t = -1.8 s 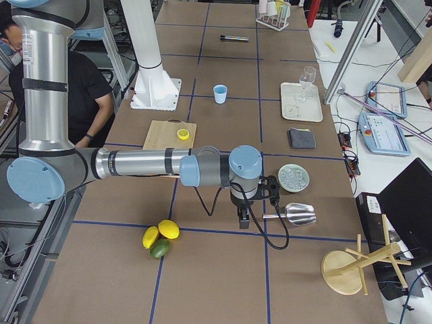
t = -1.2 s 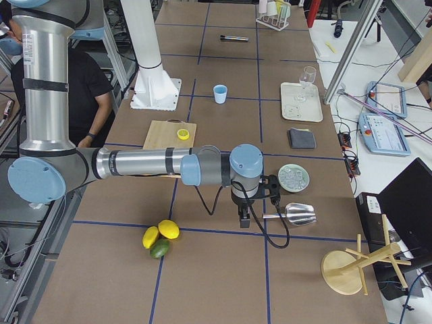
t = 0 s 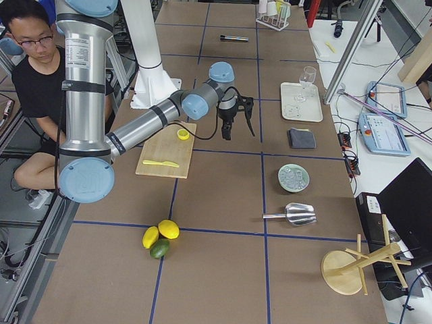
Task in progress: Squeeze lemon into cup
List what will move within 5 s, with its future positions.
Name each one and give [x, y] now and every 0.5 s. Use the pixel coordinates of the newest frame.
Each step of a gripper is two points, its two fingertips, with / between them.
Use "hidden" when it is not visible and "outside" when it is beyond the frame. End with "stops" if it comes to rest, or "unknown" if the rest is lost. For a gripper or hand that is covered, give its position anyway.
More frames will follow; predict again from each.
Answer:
lemon slice: [183, 133] [183, 133] [183, 133] [183, 133] [183, 133] [184, 133] [184, 133] [185, 132] [185, 131] [185, 127] [184, 123]
robot's right gripper: [231, 123]/[228, 140] [211, 113]/[207, 127] [195, 119]/[191, 132] [189, 124]/[186, 137] [186, 128]/[183, 140] [185, 128]/[182, 139] [185, 128]/[183, 139] [185, 129]/[183, 139] [185, 130]/[183, 138] [185, 128]/[184, 135] [183, 126]/[183, 129]

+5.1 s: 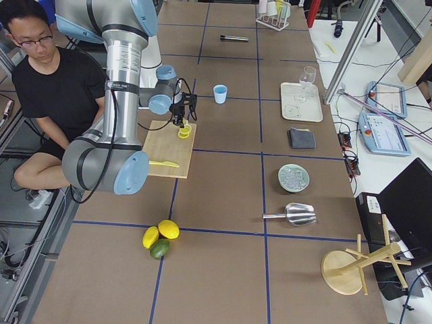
lemon slice: [184, 123] [197, 109] [210, 95] [223, 81] [223, 82] [223, 83] hidden hidden hidden hidden hidden
robot's left gripper: outside outside outside outside outside outside outside outside outside/[248, 2] [246, 10]/[245, 16] [244, 22]/[243, 28]
robot's right gripper: [183, 125]/[182, 128] [186, 117]/[185, 120] [201, 97]/[200, 100] [221, 83]/[220, 85] [227, 81]/[227, 84] [224, 85]/[223, 87] [220, 86]/[219, 89] [220, 82]/[217, 90] [225, 84]/[222, 94] [236, 99]/[236, 111] [240, 123]/[241, 139]

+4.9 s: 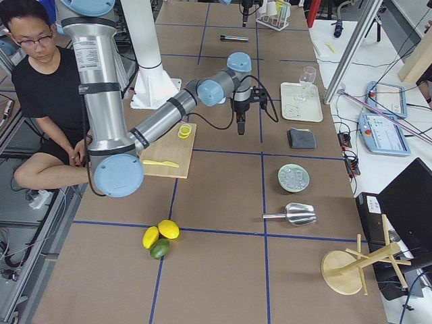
metal muddler with black tip: [234, 38] [234, 38] [234, 38] [234, 38] [234, 38] [235, 38] [240, 32] [247, 26] [253, 19] [248, 28] [240, 42]
robot's left gripper: [244, 21]/[244, 27] [243, 26]/[243, 32] [240, 32]/[239, 38] [238, 34]/[237, 40] [238, 36]/[237, 40] [238, 38]/[238, 40] [242, 33]/[241, 35] [250, 22]/[249, 24] [260, 16]/[258, 17] [260, 16]/[257, 16] [248, 35]/[246, 36]
robot's right gripper: [240, 120]/[241, 135] [240, 138]/[242, 157] [241, 140]/[242, 159] [241, 139]/[242, 159] [242, 139]/[243, 159] [242, 139]/[243, 159] [242, 139]/[243, 159] [239, 142]/[239, 162] [237, 164]/[237, 185] [231, 190]/[232, 214] [232, 201]/[232, 226]

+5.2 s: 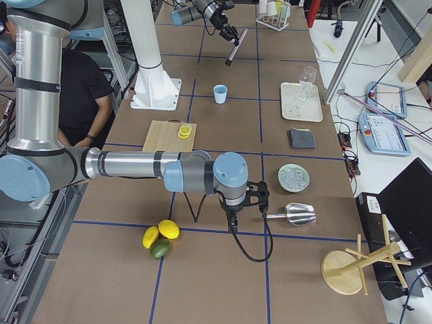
metal muddler with black tip: [236, 47] [232, 62] [230, 70] [229, 73] [228, 77] [231, 71] [237, 60] [237, 51] [234, 44] stops
robot's left gripper: [242, 44]/[239, 45] [235, 61]/[233, 62] [235, 69]/[233, 70] [232, 76]/[230, 77] [232, 78]/[230, 79] [235, 67]/[232, 68] [244, 56]/[241, 57] [243, 51]/[241, 53] [238, 43]/[238, 45] [236, 40]/[236, 43] [236, 40]/[236, 43]

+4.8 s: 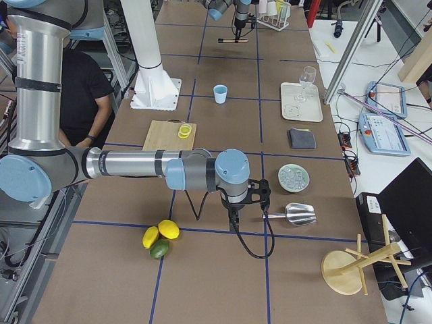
robot's left gripper: [236, 40]/[236, 42] [236, 40]/[236, 42] [237, 36]/[237, 42] [244, 34]/[245, 42] [258, 17]/[256, 24] outside/[254, 6] outside stops
robot's right gripper: [234, 201]/[235, 225] [235, 200]/[235, 224] [235, 199]/[236, 224] [234, 200]/[234, 224] [237, 199]/[236, 223] [241, 193]/[240, 217] stops

